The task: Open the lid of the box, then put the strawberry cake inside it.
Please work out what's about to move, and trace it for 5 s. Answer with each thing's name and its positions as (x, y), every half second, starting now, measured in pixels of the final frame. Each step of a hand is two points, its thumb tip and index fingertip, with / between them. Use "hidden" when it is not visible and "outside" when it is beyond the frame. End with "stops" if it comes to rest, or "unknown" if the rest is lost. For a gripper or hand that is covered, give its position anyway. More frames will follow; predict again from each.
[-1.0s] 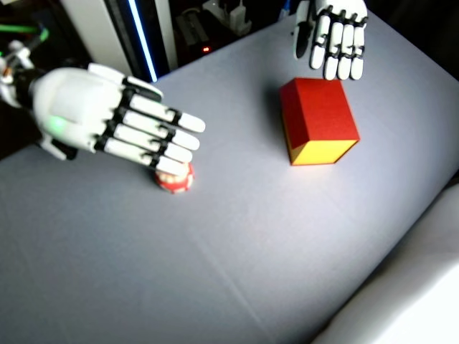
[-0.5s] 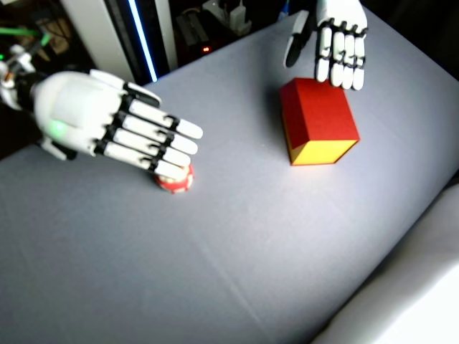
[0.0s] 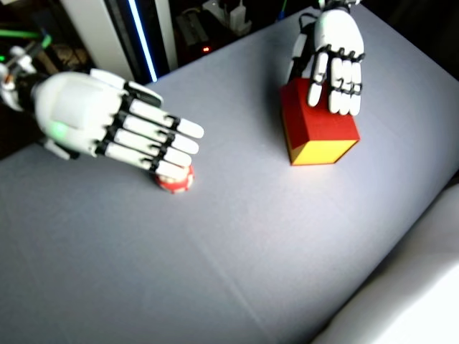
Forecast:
red and yellow lidded box: (318, 122) (321, 127) (328, 125) (347, 122) (338, 131) (332, 135) stops
red and white strawberry cake: (174, 175) (174, 175) (174, 175) (174, 175) (174, 175) (174, 175) hidden hidden (252, 130) (285, 122) (326, 111)
left robot hand: (161, 102)/(202, 133) (159, 102)/(200, 133) (160, 102)/(199, 135) (160, 104)/(200, 134) (159, 107)/(200, 135) (157, 120)/(200, 147) (167, 152)/(195, 168) (207, 141)/(229, 150) (253, 119)/(274, 122) (296, 106)/(318, 109) (337, 95)/(362, 100)
right robot hand: (289, 85)/(312, 105) (294, 85)/(333, 104) (319, 66)/(374, 84) (368, 58)/(431, 70) (398, 54)/(458, 50) (353, 60)/(397, 61) (329, 53)/(361, 57) (320, 49)/(349, 57) (314, 48)/(340, 60) (309, 49)/(335, 63) (304, 52)/(331, 66)

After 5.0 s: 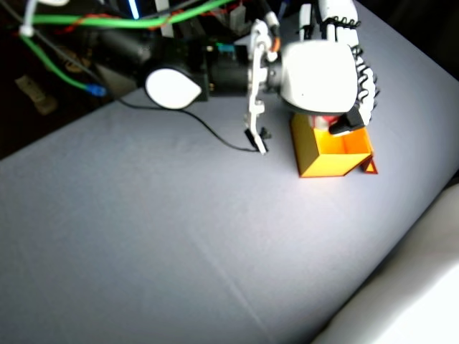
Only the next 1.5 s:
red and white strawberry cake: (326, 111) (346, 118) (342, 133) (329, 143)
left robot hand: (337, 95)/(362, 100) (353, 91)/(387, 90) (358, 85)/(397, 85) (361, 74)/(405, 72)

